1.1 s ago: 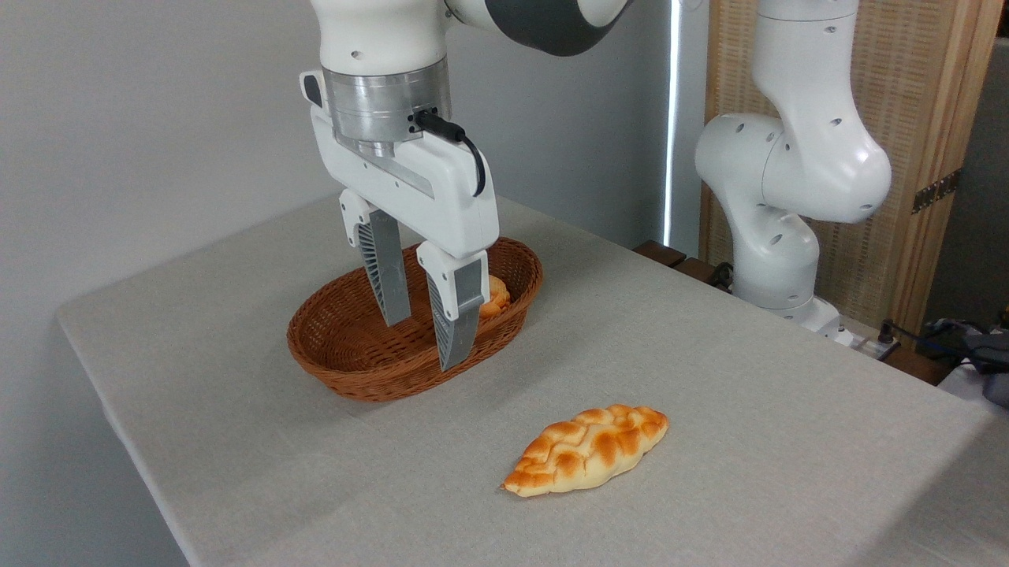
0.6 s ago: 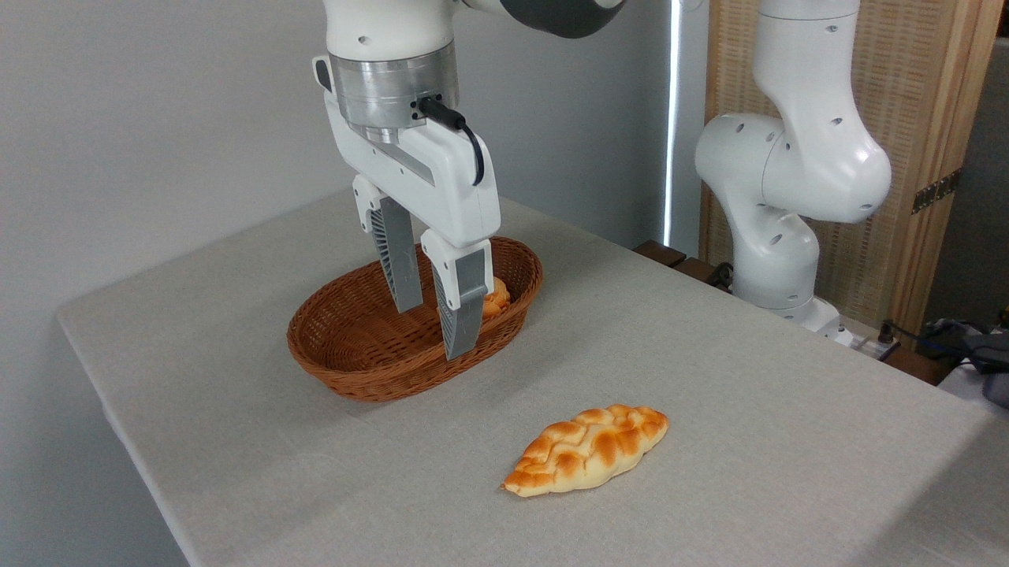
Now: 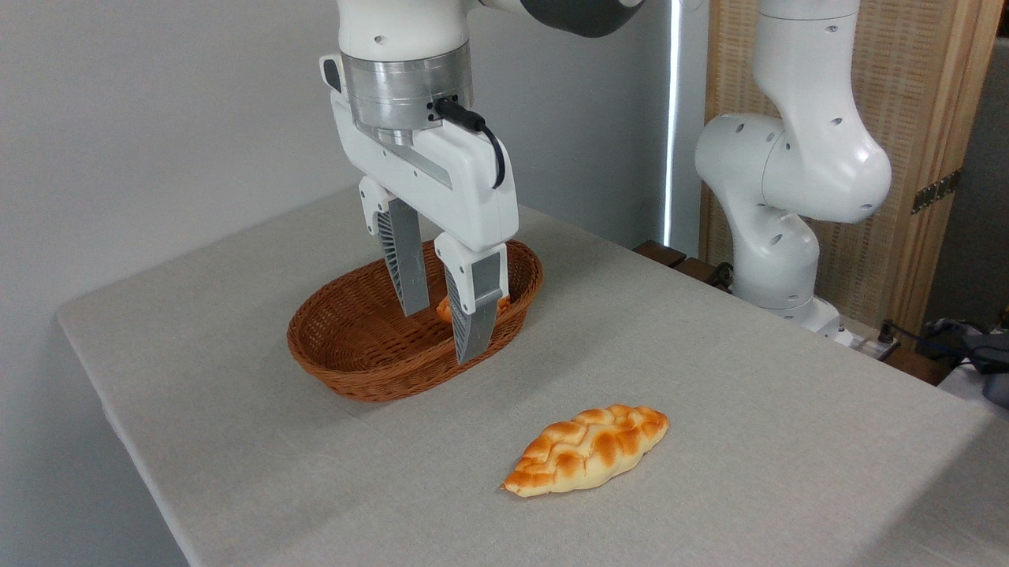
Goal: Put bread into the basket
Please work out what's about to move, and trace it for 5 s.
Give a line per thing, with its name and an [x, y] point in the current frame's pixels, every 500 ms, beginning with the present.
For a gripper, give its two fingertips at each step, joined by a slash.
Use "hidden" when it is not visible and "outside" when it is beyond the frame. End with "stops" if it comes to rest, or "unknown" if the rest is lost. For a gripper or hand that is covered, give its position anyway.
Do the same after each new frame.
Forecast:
long braided bread: [587, 450] [587, 450] [587, 450] [587, 450] [587, 450] [587, 450] [588, 452] [593, 457] [597, 459] [483, 363] [405, 284]
robot gripper: [415, 312]/[468, 361] [415, 312]/[465, 359] [421, 307]/[473, 355] [428, 302]/[482, 350] [454, 313]/[509, 362] [532, 394]/[584, 444] [565, 427]/[614, 476] [581, 437]/[627, 482] [593, 446]/[618, 473] [490, 352]/[510, 374] [411, 271]/[434, 295]

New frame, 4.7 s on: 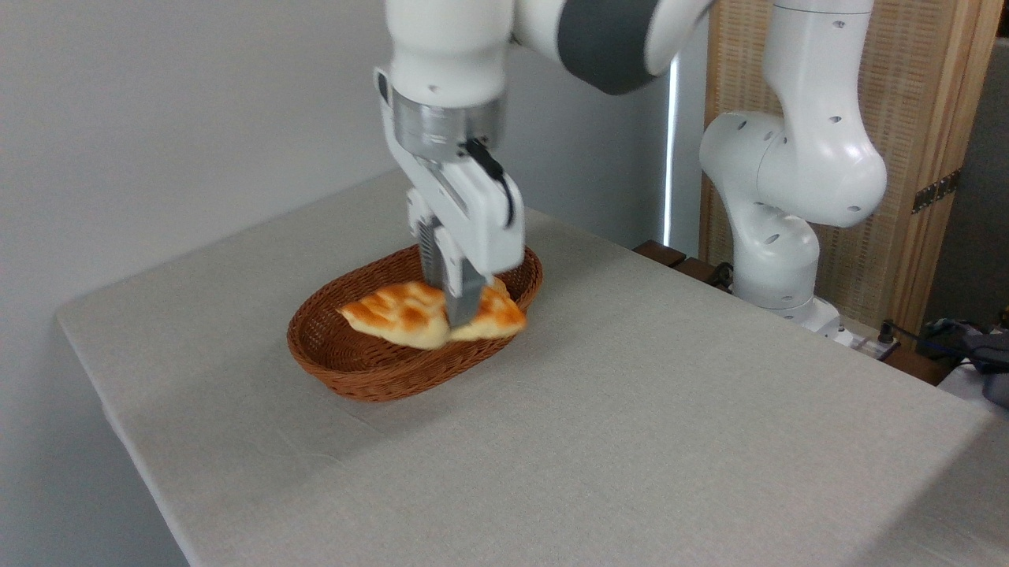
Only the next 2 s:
long braided bread: [432, 313] [386, 265] [393, 261] [391, 317] [400, 324]
robot gripper: [440, 302]/[460, 326] [391, 250]/[416, 274] [389, 241]/[427, 279] [393, 247]/[443, 290] [435, 274]/[498, 315]

